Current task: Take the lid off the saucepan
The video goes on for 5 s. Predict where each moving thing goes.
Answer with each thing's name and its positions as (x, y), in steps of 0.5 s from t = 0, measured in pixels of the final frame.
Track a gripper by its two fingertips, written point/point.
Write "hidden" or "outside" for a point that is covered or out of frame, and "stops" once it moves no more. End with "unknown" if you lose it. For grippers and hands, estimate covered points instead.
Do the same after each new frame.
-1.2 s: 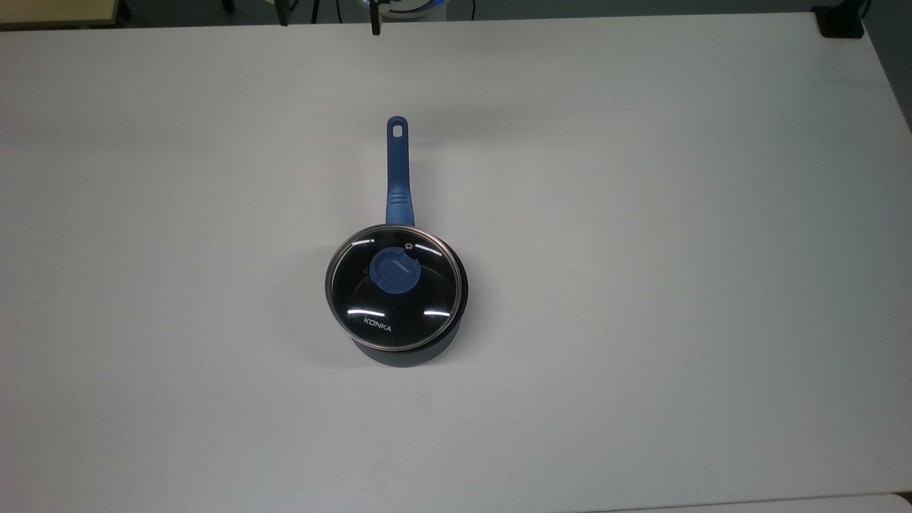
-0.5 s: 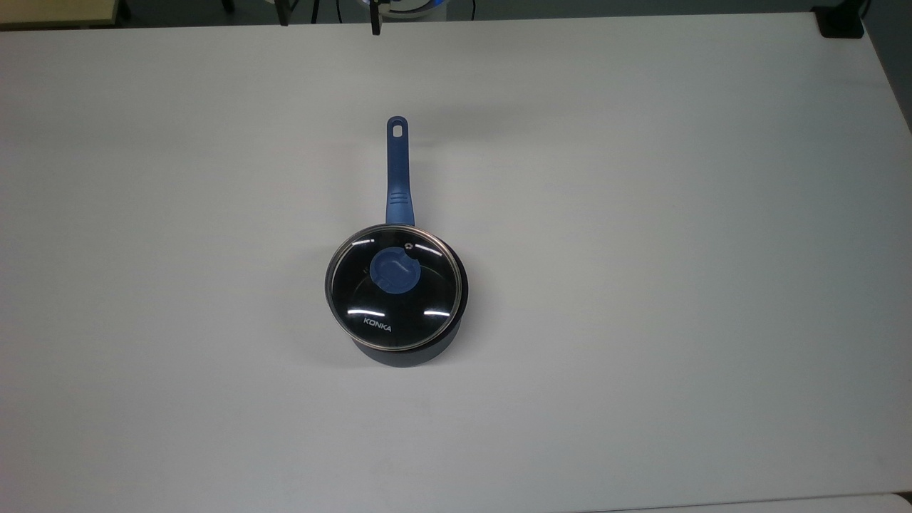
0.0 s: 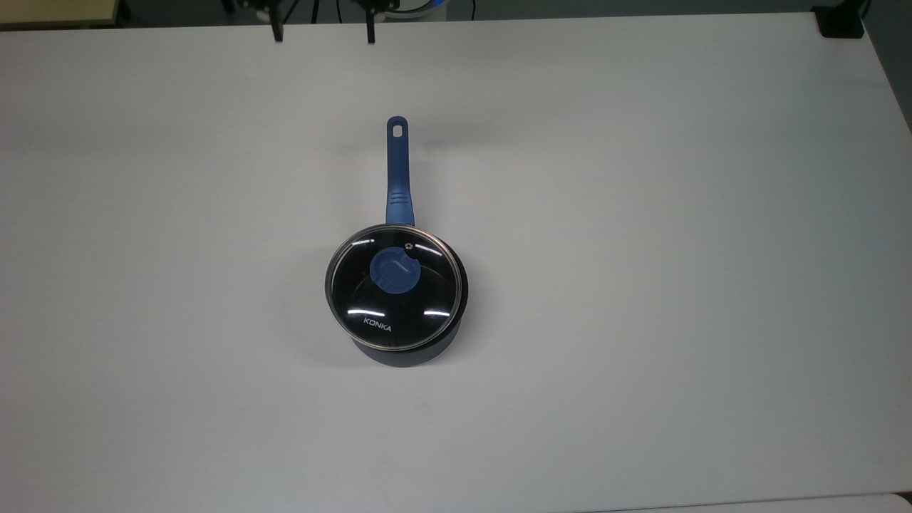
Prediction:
glass lid with blue knob: (393, 286) (393, 286) (393, 286) (393, 286) (384, 283) (406, 240) (452, 152) (472, 91) (459, 102) (461, 138) (463, 145)
gripper: (283, 42)/(366, 42) (276, 137)/(355, 148) (343, 221)/(408, 248) (366, 253)/(423, 286) (377, 269)/(413, 291) (380, 257)/(418, 279) (464, 124)/(510, 132) (472, 91)/(511, 92) (456, 103)/(492, 102) (438, 118)/(483, 117) (434, 107)/(491, 105)

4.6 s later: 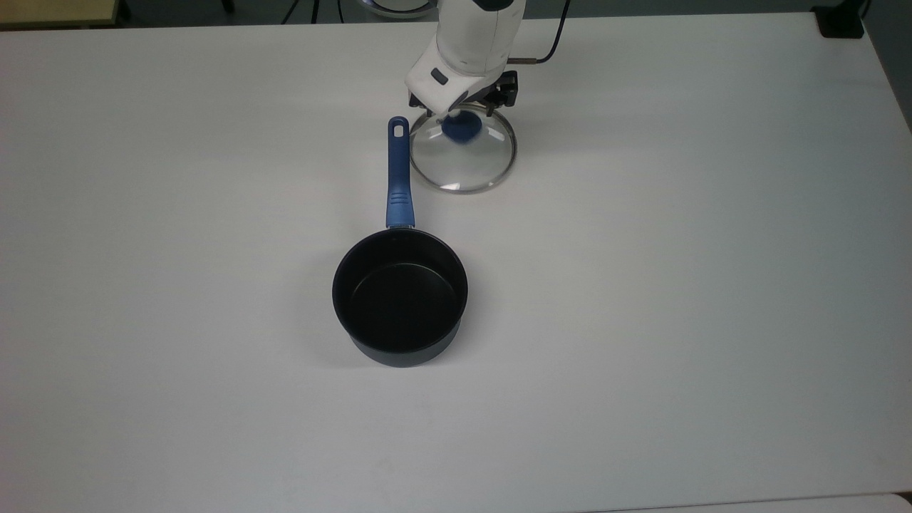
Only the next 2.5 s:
gripper: (435, 117)/(487, 116) (438, 100)/(495, 97) (434, 52)/(501, 52) (306, 25)/(384, 37) (244, 25)/(326, 34) (261, 30)/(344, 37)

